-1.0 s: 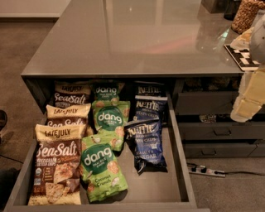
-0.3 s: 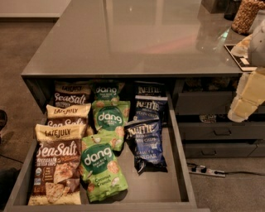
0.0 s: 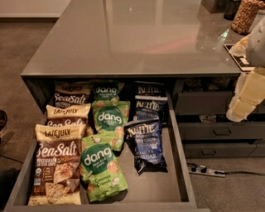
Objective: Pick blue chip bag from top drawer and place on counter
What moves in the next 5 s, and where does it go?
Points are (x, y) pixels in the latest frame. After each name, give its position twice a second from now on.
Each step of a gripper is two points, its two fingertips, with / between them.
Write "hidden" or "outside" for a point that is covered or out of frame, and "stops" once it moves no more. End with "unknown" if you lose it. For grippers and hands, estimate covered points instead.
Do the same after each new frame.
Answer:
robot gripper: (233, 119)/(230, 52) (208, 135)/(221, 78) (191, 145)/(212, 96) (180, 147)/(205, 104) (165, 148)/(193, 111) (155, 149)/(184, 115) (148, 150)/(178, 117) (138, 151)/(168, 120) (130, 152)/(160, 124) (127, 155)/(156, 128) (128, 155)/(154, 132)

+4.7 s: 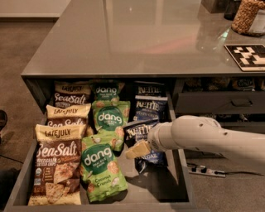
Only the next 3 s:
blue Kettle chip bag: (146, 145) (144, 147) (144, 149) (144, 151) (140, 147) (134, 139) (127, 132)
robot gripper: (128, 156)/(156, 130) (128, 155)/(153, 133) (132, 152)/(147, 139) (133, 150)/(144, 141) (129, 144)/(139, 136) (122, 137)/(133, 128) (116, 130)/(127, 120)

